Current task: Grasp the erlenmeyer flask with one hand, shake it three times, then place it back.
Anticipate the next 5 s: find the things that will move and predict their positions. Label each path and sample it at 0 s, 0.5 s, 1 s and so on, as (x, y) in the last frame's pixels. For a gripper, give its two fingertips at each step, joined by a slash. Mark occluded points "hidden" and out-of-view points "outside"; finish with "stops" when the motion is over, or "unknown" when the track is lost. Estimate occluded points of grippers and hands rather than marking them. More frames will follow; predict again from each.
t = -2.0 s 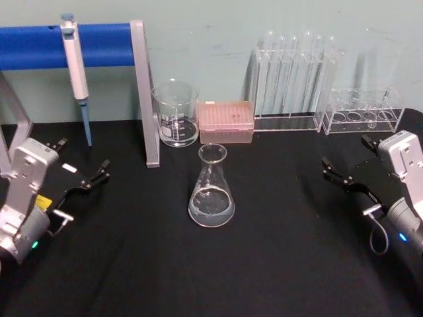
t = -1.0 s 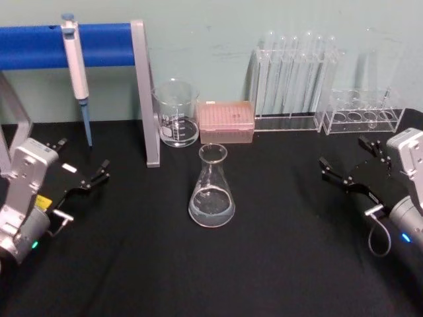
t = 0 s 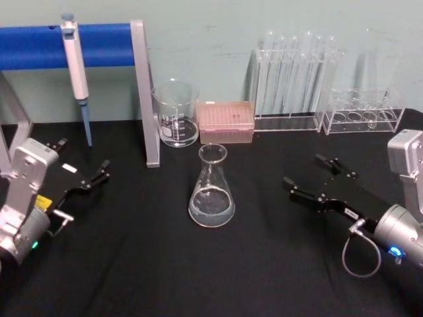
glass erlenmeyer flask: (211, 190) (211, 190) (211, 190) (211, 190) (211, 190) (211, 190) (211, 190) (211, 190) (212, 190) (216, 181) (227, 170)
robot's right gripper: (288, 182)/(319, 160) (261, 187)/(290, 163) (234, 184)/(262, 157) (216, 179)/(243, 153) (202, 177)/(229, 151) (194, 175)/(222, 149) (194, 173)/(221, 147) (197, 169)/(218, 150) (201, 166)/(214, 154) (204, 158)/(217, 146) (222, 131)/(236, 120)

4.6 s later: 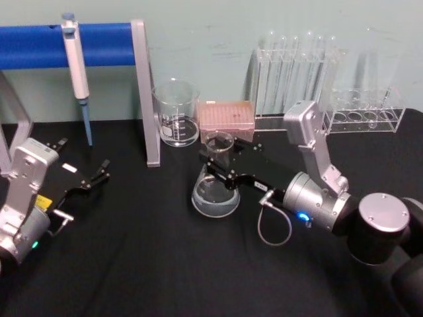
glass erlenmeyer flask: (217, 178) (229, 168) (242, 159) (249, 154) (248, 156) (247, 158) (231, 172) (214, 192) (205, 209) (211, 196) (230, 174)
robot's right gripper: (206, 154)/(219, 142) (226, 128)/(241, 116) (240, 124)/(255, 111) (243, 126)/(258, 114) (244, 128)/(258, 116) (239, 132)/(253, 119) (222, 145)/(235, 130) (205, 167)/(216, 150) (194, 187)/(203, 167) (195, 180)/(205, 161) (220, 145)/(233, 130)

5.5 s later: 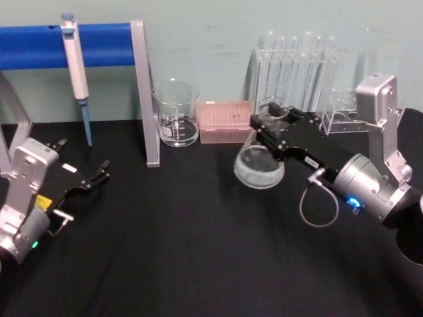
glass erlenmeyer flask: (263, 147) (287, 139) (290, 138) (276, 143) (248, 159) (223, 182) (208, 203) (206, 208) (209, 202) (231, 174) (261, 151)
robot's right gripper: (258, 120)/(273, 109) (286, 110)/(303, 102) (291, 109)/(308, 101) (270, 115)/(287, 106) (239, 131)/(254, 119) (207, 162)/(219, 146) (194, 184)/(204, 164) (189, 196)/(198, 175) (195, 187)/(204, 167) (220, 150)/(233, 134) (255, 121)/(271, 110)

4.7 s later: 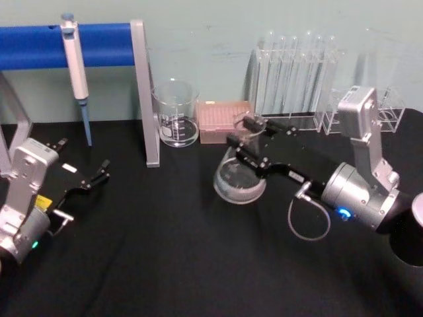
glass erlenmeyer flask: (243, 162) (274, 143) (300, 135) (307, 133) (288, 142) (264, 155) (251, 167) (242, 175) (240, 172) (232, 173) (224, 176)
robot's right gripper: (234, 136)/(248, 123) (269, 115)/(285, 105) (298, 107)/(316, 100) (308, 104)/(326, 98) (283, 110)/(300, 103) (257, 128)/(272, 117) (239, 146)/(252, 131) (232, 152)/(244, 136) (232, 147)/(244, 132) (224, 149)/(236, 134) (213, 153)/(225, 139)

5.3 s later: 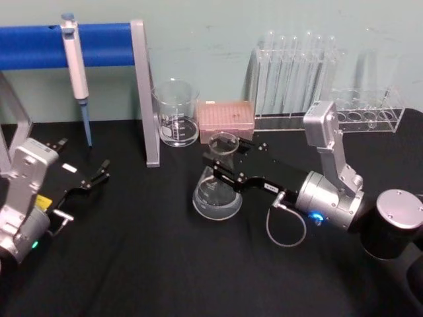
glass erlenmeyer flask: (219, 180) (218, 186) (217, 193) stops
robot's right gripper: (209, 156)/(221, 143) (207, 164)/(218, 151) (206, 170)/(217, 156) (205, 173)/(216, 160) (206, 173)/(217, 160) (201, 180)/(222, 155) (200, 182)/(224, 153) (225, 193)/(248, 163) (252, 197)/(275, 165) (266, 187)/(290, 156) (280, 139)/(312, 118)

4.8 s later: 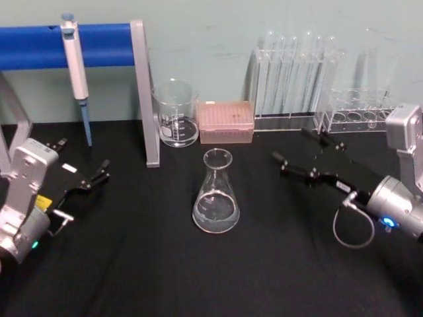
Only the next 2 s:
robot's right gripper: (278, 156)/(306, 131) (278, 125)/(312, 108) (273, 136)/(307, 123) (269, 155)/(302, 141) (268, 161)/(301, 146)

